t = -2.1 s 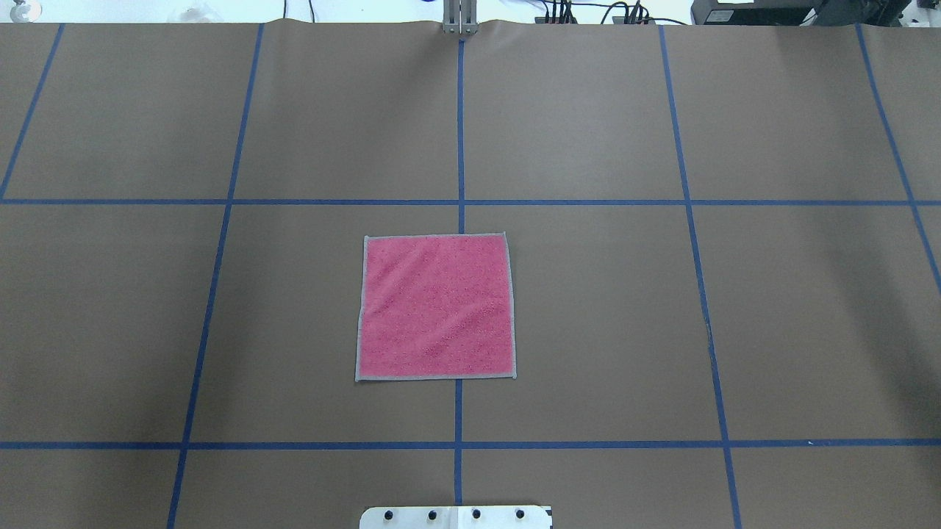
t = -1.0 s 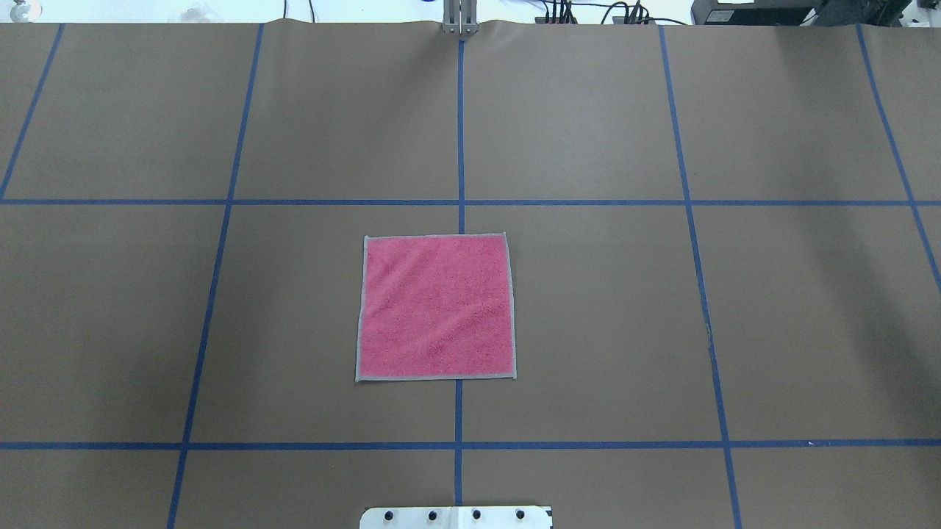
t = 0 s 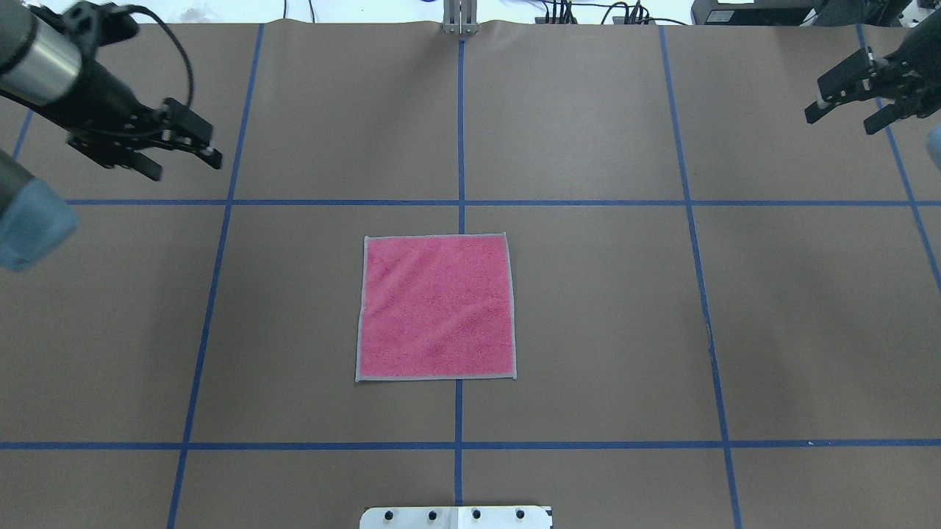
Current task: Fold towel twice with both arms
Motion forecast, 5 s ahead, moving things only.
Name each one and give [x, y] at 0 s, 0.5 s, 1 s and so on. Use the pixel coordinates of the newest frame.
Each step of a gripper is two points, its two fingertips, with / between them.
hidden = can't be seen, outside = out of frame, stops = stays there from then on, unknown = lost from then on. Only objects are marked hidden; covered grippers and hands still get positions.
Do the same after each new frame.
robot's left gripper: [159, 176]/[215, 165] [291, 260]/[344, 237] [332, 324]/[385, 303] [344, 360]/[396, 342] [351, 369]/[403, 352] [353, 371]/[402, 356] [355, 371]/[399, 357] [357, 371]/[396, 359] [366, 370]/[390, 362] [386, 365]/[387, 365] [390, 365]/[391, 364]
robot's right gripper: [810, 118]/[866, 128] [689, 160]/[739, 181] [593, 225]/[641, 249] [565, 250]/[614, 271] [560, 256]/[610, 277] [560, 257]/[609, 277] [561, 257]/[610, 278] [561, 258]/[610, 278] [560, 259]/[610, 279] [555, 273]/[604, 292] [522, 306]/[573, 323]

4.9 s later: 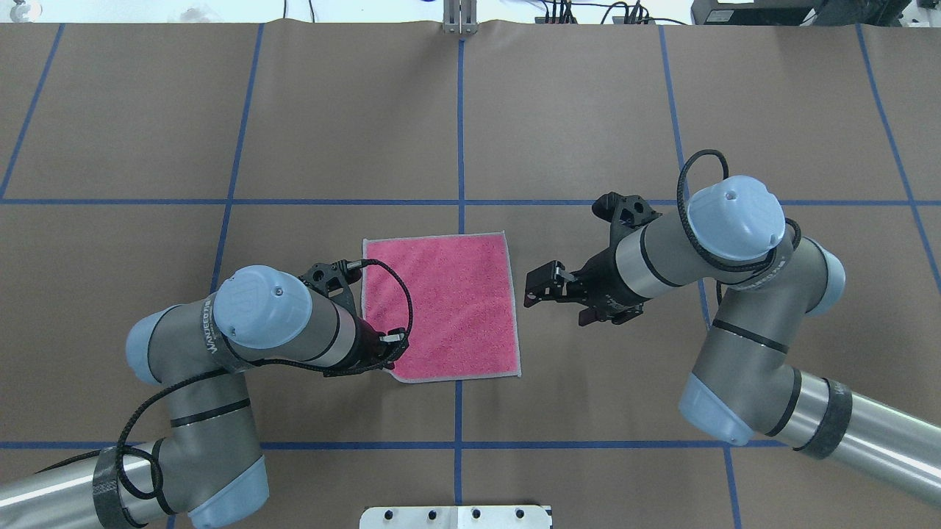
robot's right gripper: [529, 301]/[579, 318] [490, 328]/[541, 342] [482, 343]/[532, 356] [481, 348]/[527, 360] [483, 351]/[526, 362] [485, 354]/[524, 364] [488, 354]/[524, 363] [488, 354]/[516, 361] [500, 355]/[500, 355] [500, 354]/[500, 354] [489, 351]/[513, 358]

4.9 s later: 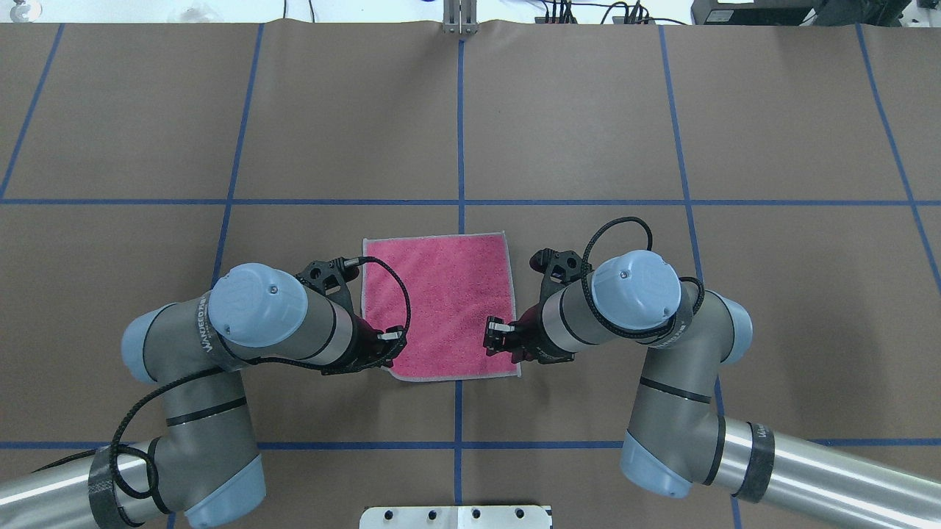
robot's right gripper: [491, 351]/[510, 357] [484, 349]/[527, 362] [483, 351]/[525, 363] [484, 353]/[523, 364] [489, 355]/[518, 364] [491, 355]/[518, 363] [490, 355]/[517, 363] [501, 360]/[502, 361] [500, 360]/[501, 360] [493, 354]/[494, 354] [492, 339]/[492, 339]

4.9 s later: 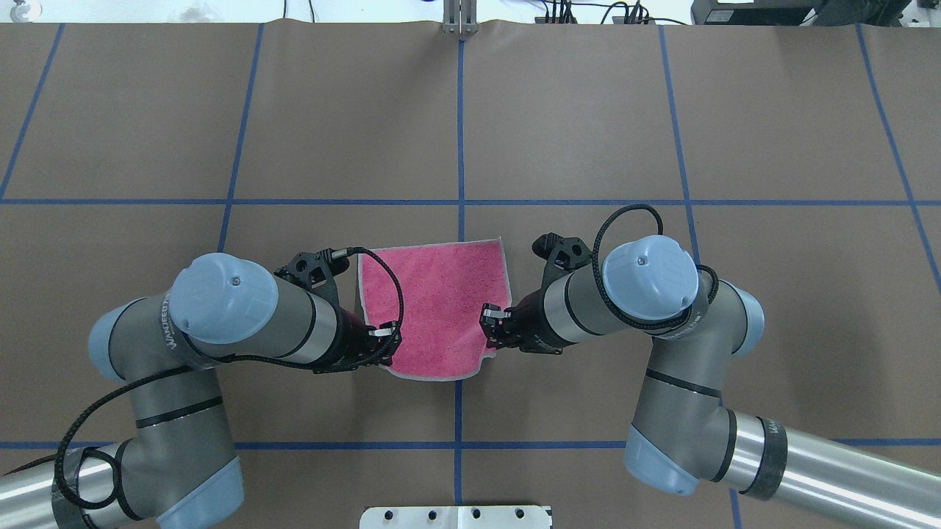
pink and grey towel: [435, 309] [435, 293] [435, 282] [435, 278] stops
robot's left gripper: [388, 359]/[389, 359] [378, 329]/[379, 329] [373, 311]/[374, 310] [372, 295]/[373, 295] [370, 284]/[371, 284] [372, 281]/[373, 281] [370, 282]/[371, 281] [370, 282]/[374, 280] [348, 288]/[393, 265] [350, 289]/[397, 264] [369, 286]/[415, 260]
robot's right gripper: [491, 343]/[491, 343] [501, 317]/[502, 318] [494, 292]/[495, 292] [487, 277]/[488, 278] [487, 260]/[488, 260] [490, 256]/[491, 257] [492, 254]/[493, 255] [491, 254]/[492, 255] [479, 235]/[514, 255] [485, 214]/[530, 241] [496, 201]/[540, 228]

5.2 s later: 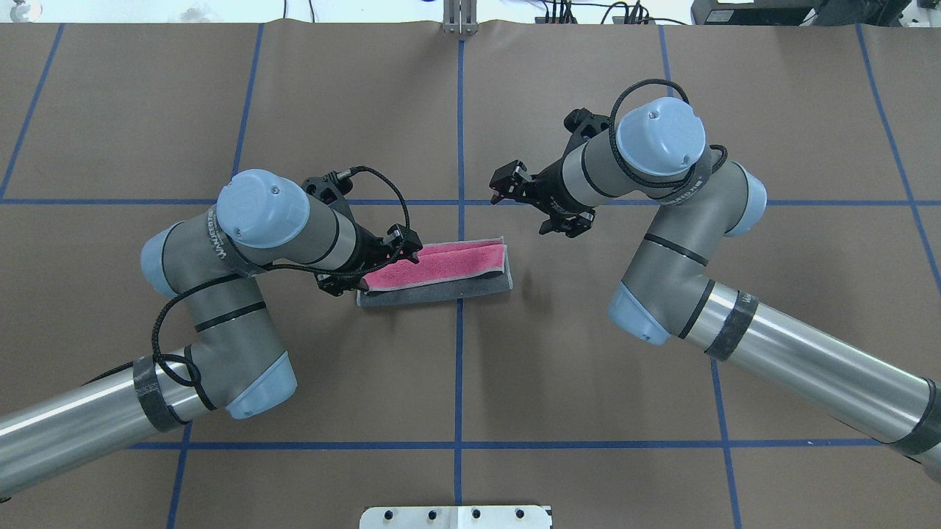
robot's left gripper: [374, 286]/[420, 260] [378, 287]/[423, 261] [375, 287]/[421, 261] [371, 290]/[416, 264] [363, 297]/[409, 271] [363, 299]/[408, 274] [372, 298]/[418, 272] [383, 294]/[428, 268] [399, 288]/[443, 262] [410, 284]/[455, 258] [425, 281]/[469, 254]
robot's right gripper: [500, 197]/[545, 224] [503, 194]/[547, 222] [502, 193]/[546, 221] [501, 193]/[545, 221] [501, 194]/[545, 222] [501, 194]/[545, 222] [501, 194]/[545, 222] [502, 195]/[546, 222] [505, 194]/[550, 223] [513, 193]/[558, 221] [531, 190]/[575, 219]

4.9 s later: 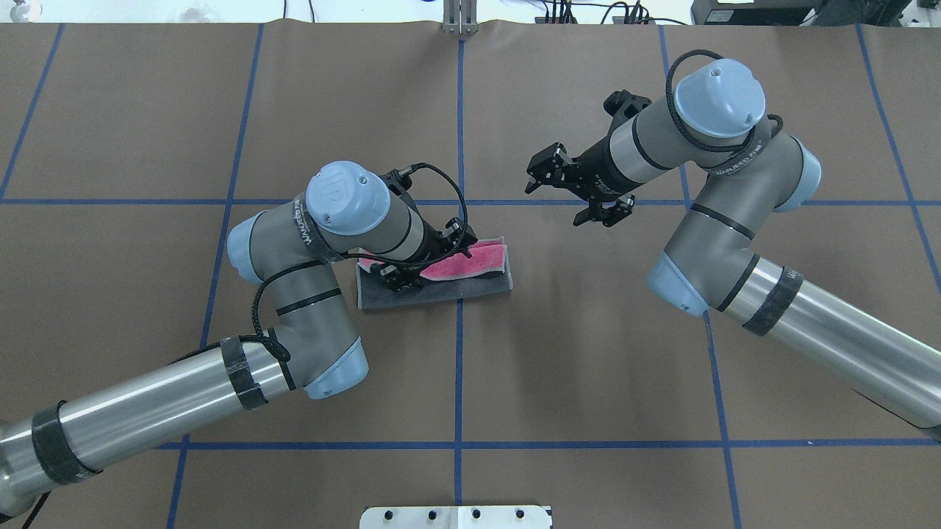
pink and grey towel: [435, 273] [435, 273] [435, 270] [436, 264] [437, 258] stops
robot's left gripper: [423, 282]/[467, 255] [431, 279]/[475, 252] [431, 271]/[474, 244] [435, 256]/[478, 228] [442, 241]/[484, 213] [443, 230]/[485, 201] [437, 211]/[480, 181] [391, 175]/[436, 145] [363, 172]/[409, 143] stops
robot's right gripper: [529, 191]/[573, 220] [534, 185]/[578, 215] [538, 185]/[582, 215] [541, 185]/[585, 215] [543, 186]/[587, 217] [545, 187]/[589, 218] [541, 189]/[585, 220] [510, 227]/[555, 258] [490, 257]/[535, 285] [489, 263]/[532, 288] [496, 267]/[525, 284]

